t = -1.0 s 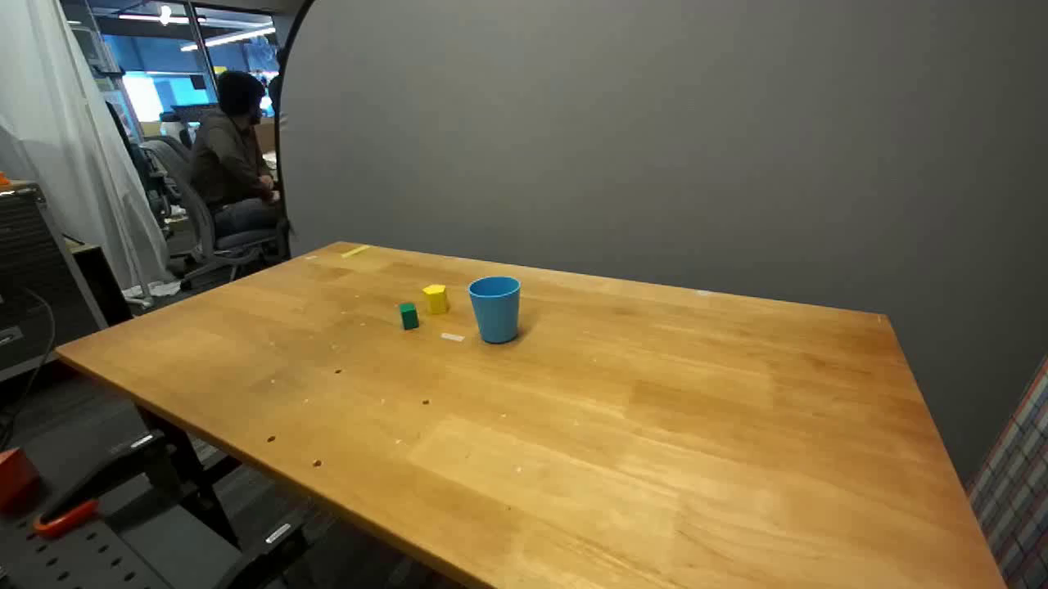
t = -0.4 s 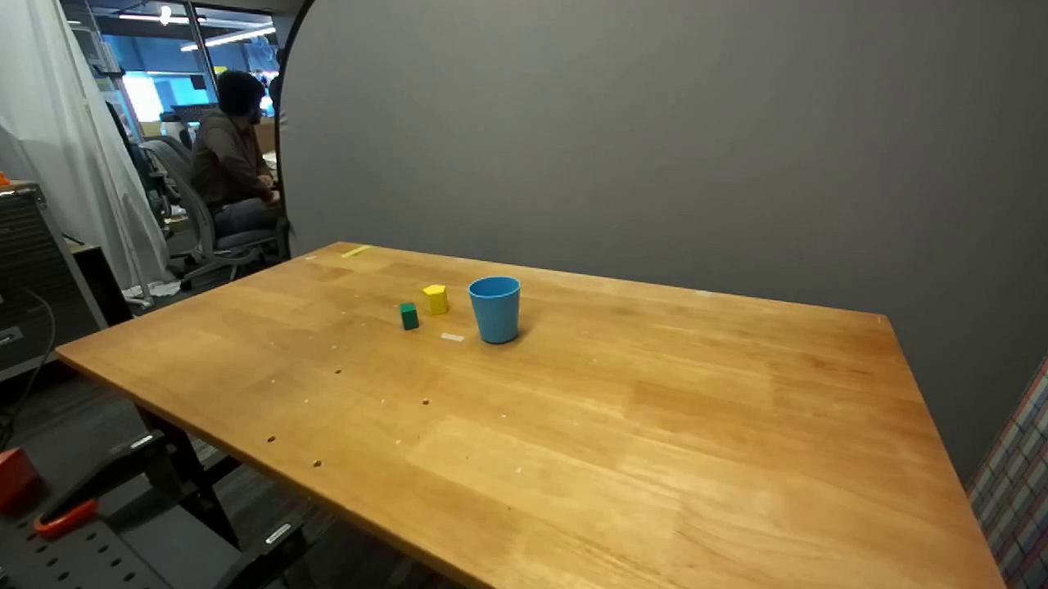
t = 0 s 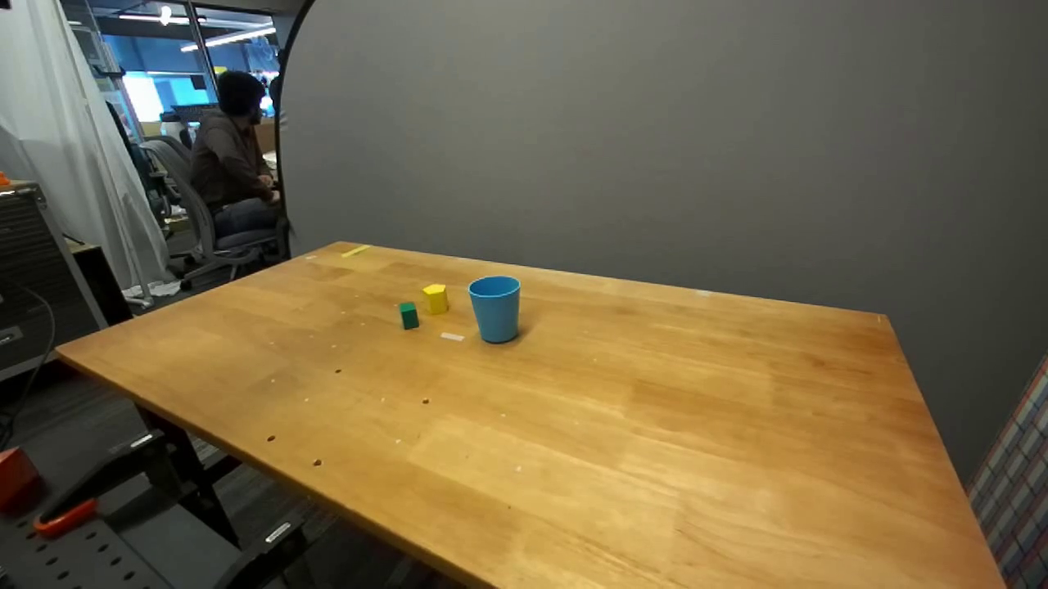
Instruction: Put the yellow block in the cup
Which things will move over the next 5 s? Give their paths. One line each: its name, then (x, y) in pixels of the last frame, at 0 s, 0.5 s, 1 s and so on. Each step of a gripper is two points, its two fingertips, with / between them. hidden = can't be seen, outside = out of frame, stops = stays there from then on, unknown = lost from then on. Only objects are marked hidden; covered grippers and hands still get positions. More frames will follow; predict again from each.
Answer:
yellow block: (436, 299) (436, 299) (436, 299) (436, 299) (436, 299) (436, 299) (441, 257) (447, 212) (459, 194) (473, 249) (478, 273)
gripper: outside/(3, 9) (231, 134)/(232, 123) (357, 210)/(353, 205) (412, 254)/(407, 245) (432, 279)/(426, 267) (434, 305)/(430, 293) (433, 296)/(430, 291) (425, 205)/(423, 202) (456, 207)/(459, 204) (462, 269)/(467, 265) (470, 288)/(474, 283)

